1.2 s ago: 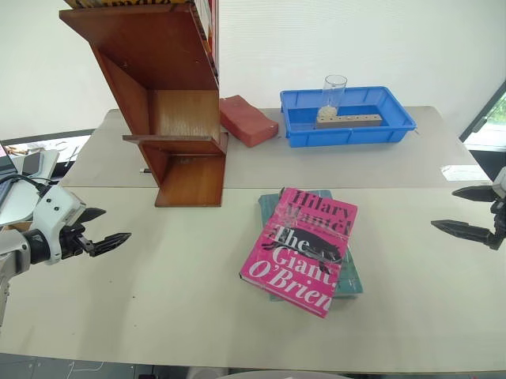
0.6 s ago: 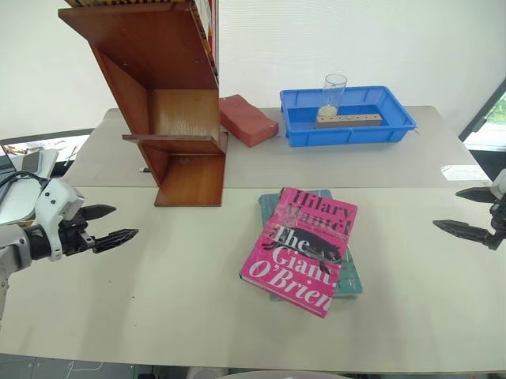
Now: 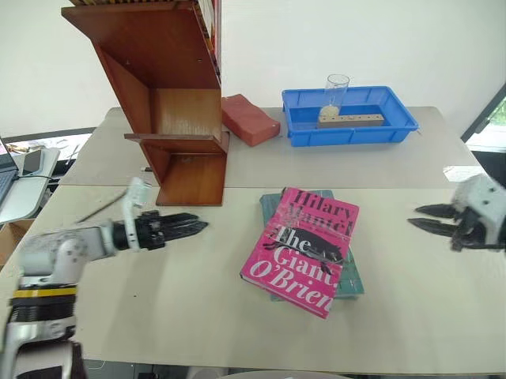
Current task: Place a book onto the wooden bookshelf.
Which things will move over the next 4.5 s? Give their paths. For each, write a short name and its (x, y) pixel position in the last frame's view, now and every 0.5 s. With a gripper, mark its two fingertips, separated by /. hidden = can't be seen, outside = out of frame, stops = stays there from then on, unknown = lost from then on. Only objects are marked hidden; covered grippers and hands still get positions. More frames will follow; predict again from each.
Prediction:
pink hardcover book: (301, 249) (296, 248) (282, 248) (288, 182) (291, 103) (234, 96) (192, 113) (183, 118) (175, 122) (172, 122)
left gripper: (198, 217)/(209, 224) (251, 242)/(259, 241) (262, 250)/(267, 245) (265, 199)/(269, 197) (265, 108)/(268, 118) (225, 85)/(225, 103) (191, 105)/(191, 127) (179, 114)/(180, 142) (162, 125)/(167, 159) (125, 145)/(145, 182)
right gripper: (414, 209)/(407, 220) (355, 234)/(353, 233) (324, 237)/(323, 235) (364, 213)/(362, 212) (378, 174)/(375, 172) (363, 141)/(360, 139) (358, 132)/(356, 129) (360, 133)/(358, 130) (367, 137)/(365, 134) (391, 152)/(389, 150)

